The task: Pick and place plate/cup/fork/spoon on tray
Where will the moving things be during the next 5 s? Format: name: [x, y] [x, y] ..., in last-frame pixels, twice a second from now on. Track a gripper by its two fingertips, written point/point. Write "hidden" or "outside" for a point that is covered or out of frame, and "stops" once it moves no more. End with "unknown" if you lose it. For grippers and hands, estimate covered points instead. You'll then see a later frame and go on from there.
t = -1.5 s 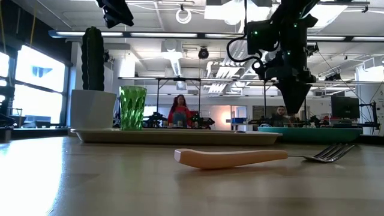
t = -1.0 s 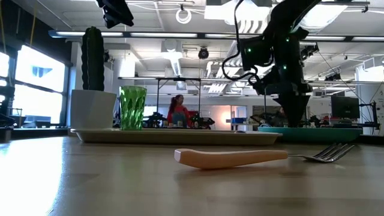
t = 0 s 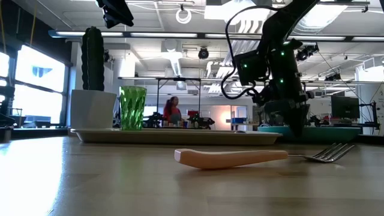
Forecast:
teal plate: [310, 134] [278, 115] [246, 95] [215, 76] [188, 82] [182, 105] [178, 121] [174, 122] [172, 123] [171, 127] [171, 130]
robot's right gripper: [300, 137]/[300, 137] [285, 120]/[285, 120] [246, 90]/[246, 90] [215, 71]/[215, 71] [213, 83]/[213, 83] [213, 111]/[213, 111] [209, 124]/[209, 124] [202, 124]/[202, 124] [202, 126]/[202, 126] [204, 127]/[201, 126] [204, 118]/[201, 118]

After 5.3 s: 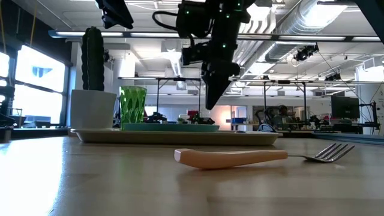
robot's left gripper: [131, 23]/[131, 19] [129, 27]/[130, 21] [130, 21]/[132, 12] [134, 0]/outside outside [150, 15]/outside [151, 11]/outside outside outside stops
robot's right gripper: [209, 110]/[208, 109] [216, 95]/[218, 95] [225, 63]/[228, 65] [237, 40]/[241, 41] [248, 35]/[251, 36] [259, 37]/[262, 39] [272, 15]/[276, 18] outside [273, 6]/[277, 18] [282, 63]/[270, 72] [275, 121]/[259, 122]

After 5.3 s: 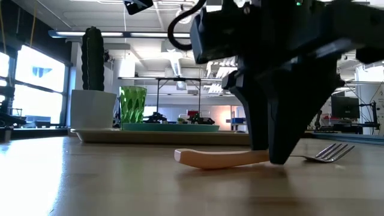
fork with peach handle: [263, 157] [256, 157] [285, 150] [304, 137] [293, 106] [315, 93] [342, 110] [359, 124] [359, 136] [359, 147] [358, 149]
robot's left gripper: outside outside outside [156, 1]/outside [155, 1]/outside [157, 6]/outside [159, 13]/outside [160, 19]/[164, 5] stops
robot's right gripper: [277, 159]/[261, 154] [279, 171]/[272, 168] [276, 161]/[275, 160] [320, 145]/[318, 144] [294, 100]/[291, 100] [330, 95]/[328, 95] [361, 118]/[358, 118] [360, 125]/[355, 124] [358, 142]/[352, 142] [358, 150]/[352, 150] [358, 150]/[342, 148]

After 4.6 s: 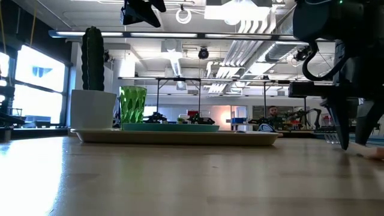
fork with peach handle: [359, 149] [358, 149] [357, 149] [355, 149] [355, 149] [355, 149] [355, 149] [354, 149] [317, 130] [279, 111] [247, 99]
robot's left gripper: [159, 19]/[164, 5] [159, 19]/[164, 5] [159, 19]/[164, 6] [161, 18]/[161, 7] [156, 21]/[152, 11] [156, 21]/[152, 11] [156, 21]/[152, 11] [157, 20]/[153, 11] [157, 21]/[153, 11] [158, 22]/[154, 12] [159, 35]/[159, 29]
robot's right gripper: [357, 150]/[349, 149] [354, 148]/[339, 146] [338, 113]/[323, 112] [294, 83]/[298, 86] [307, 88]/[323, 91] [339, 121]/[365, 121] [341, 153]/[369, 155] [352, 157]/[356, 157] [329, 141]/[333, 141] [268, 104]/[271, 105] [240, 94]/[242, 95]

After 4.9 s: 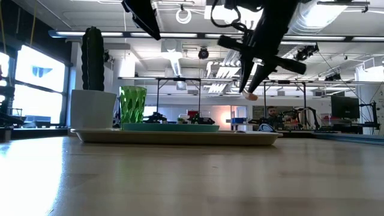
fork with peach handle: [250, 95] [239, 112] [230, 125] hidden hidden hidden hidden hidden hidden hidden hidden
robot's left gripper: [159, 33]/[158, 26] [158, 40]/[159, 35] [158, 42]/[158, 37] [158, 42]/[159, 37] [158, 42]/[158, 37] [158, 42]/[158, 37] [158, 42]/[158, 37] [158, 42]/[158, 37] [158, 42]/[158, 37] [156, 38]/[156, 33] [156, 38]/[157, 33]
robot's right gripper: [242, 93]/[245, 94] [235, 104]/[237, 105] [225, 128]/[227, 128] [231, 136]/[233, 137] [233, 138]/[235, 138] [233, 139]/[236, 139] [232, 138]/[236, 139] [231, 138]/[238, 140] [228, 135]/[236, 137] [229, 125]/[238, 126] [225, 129]/[234, 130]

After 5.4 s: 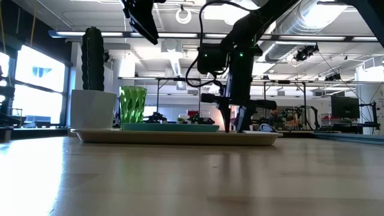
robot's left gripper: [156, 38]/[157, 33] [156, 38]/[157, 33] [153, 32]/[154, 26] [135, 19]/[136, 12] [107, 23]/[106, 12] [101, 17]/[97, 5] [100, 30]/[95, 18] [101, 42]/[96, 29] [100, 48]/[96, 36] [102, 51]/[100, 40] [99, 64]/[97, 54]
robot's right gripper: [227, 136]/[236, 137] [230, 136]/[238, 137] [231, 127]/[240, 127] [227, 103]/[236, 103] [200, 55]/[207, 57] [182, 10]/[189, 16] outside outside outside outside/[272, 5] [283, 27]/[282, 34]

